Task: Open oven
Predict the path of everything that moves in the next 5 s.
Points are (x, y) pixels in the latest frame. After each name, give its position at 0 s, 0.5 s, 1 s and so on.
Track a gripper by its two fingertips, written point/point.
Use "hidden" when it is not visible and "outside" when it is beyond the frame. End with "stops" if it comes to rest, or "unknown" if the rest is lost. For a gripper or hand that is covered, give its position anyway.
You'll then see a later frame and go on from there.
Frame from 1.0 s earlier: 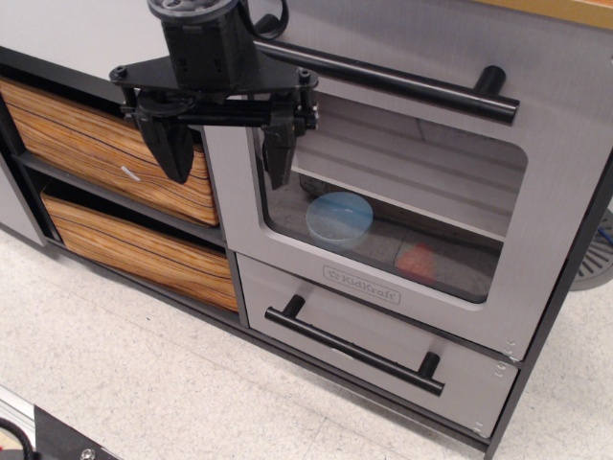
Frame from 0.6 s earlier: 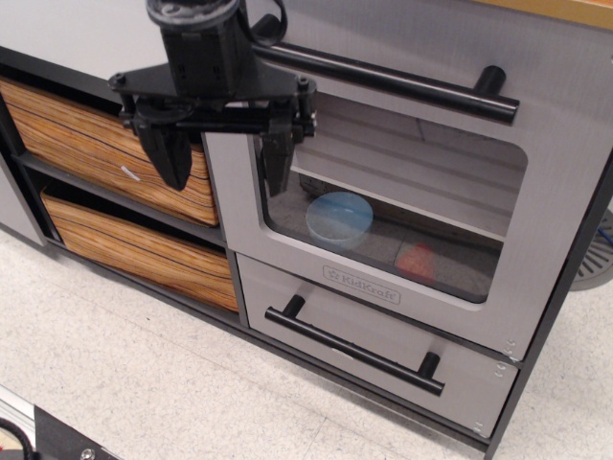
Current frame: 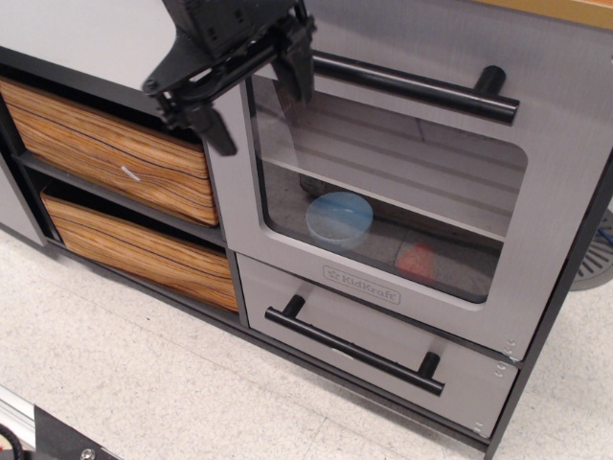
gray oven door with window and black handle: (385, 158) (385, 158) (385, 158) (374, 164) (355, 172) (350, 180) (347, 187) (344, 193) (340, 200) (339, 220) (344, 278)
black robot gripper: (231, 154)/(306, 103) (264, 116)/(310, 49) (279, 124)/(316, 52) (263, 130)/(314, 62) (233, 136)/(308, 78) (152, 179)/(246, 141) (73, 249)/(162, 233) (12, 211)/(69, 198) (0, 163)/(68, 148) (81, 229)/(164, 207) (101, 299)/(192, 268)

